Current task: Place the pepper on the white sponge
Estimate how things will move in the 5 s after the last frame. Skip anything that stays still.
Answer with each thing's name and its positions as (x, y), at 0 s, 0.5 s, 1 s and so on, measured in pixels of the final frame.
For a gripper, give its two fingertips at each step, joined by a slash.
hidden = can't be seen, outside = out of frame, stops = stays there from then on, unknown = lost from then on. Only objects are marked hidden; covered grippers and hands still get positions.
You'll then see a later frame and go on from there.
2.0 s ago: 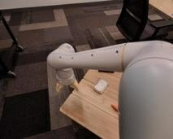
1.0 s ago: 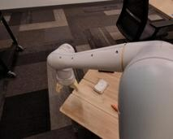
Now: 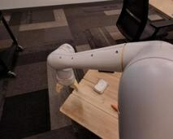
robot's right gripper: (61, 90)/(78, 89) (61, 90)/(78, 89) (61, 90)/(78, 89) (61, 90)/(78, 89) (61, 90)/(78, 89) (61, 90)/(78, 89) (61, 90)/(78, 89) (67, 91)/(83, 89) (77, 94)/(91, 86) (83, 95)/(94, 84) (83, 95)/(93, 84)

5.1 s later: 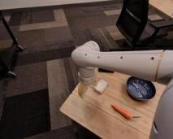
orange pepper: (124, 112) (124, 112) (124, 112) (124, 112) (124, 112) (124, 112) (124, 112) (124, 112) (125, 108) (122, 92) (106, 85)
robot's right gripper: (83, 96)/(94, 84) (102, 94)/(107, 79) (113, 98)/(117, 84) (118, 108)/(122, 94) (118, 108)/(122, 94) (121, 112)/(125, 98) (123, 117)/(127, 102) (124, 121)/(127, 107) (130, 109)/(130, 108) (125, 88)/(126, 87) (107, 82)/(107, 81)

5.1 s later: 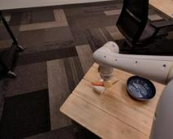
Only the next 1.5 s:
robot's right gripper: (106, 82)/(106, 81) (104, 82)/(104, 81) (105, 81)/(105, 80) (105, 81)/(103, 79)

